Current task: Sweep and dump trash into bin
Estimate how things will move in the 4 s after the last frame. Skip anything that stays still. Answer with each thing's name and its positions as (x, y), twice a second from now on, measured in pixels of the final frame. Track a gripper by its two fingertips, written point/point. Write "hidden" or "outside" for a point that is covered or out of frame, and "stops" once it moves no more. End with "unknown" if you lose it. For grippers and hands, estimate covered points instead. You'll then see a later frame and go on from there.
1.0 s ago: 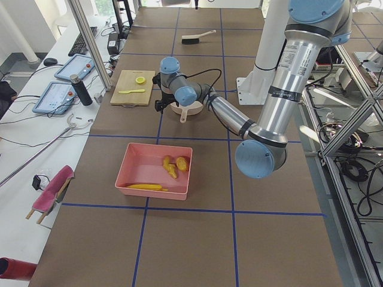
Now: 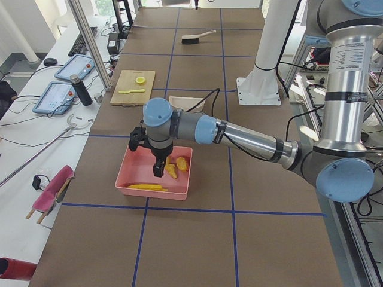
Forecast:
robot's left gripper: (160, 172)/(166, 153) (185, 207)/(183, 184) (191, 218)/(186, 195) (191, 221)/(185, 198) (188, 220)/(181, 197) (187, 219)/(179, 198) (185, 221)/(179, 200) stops

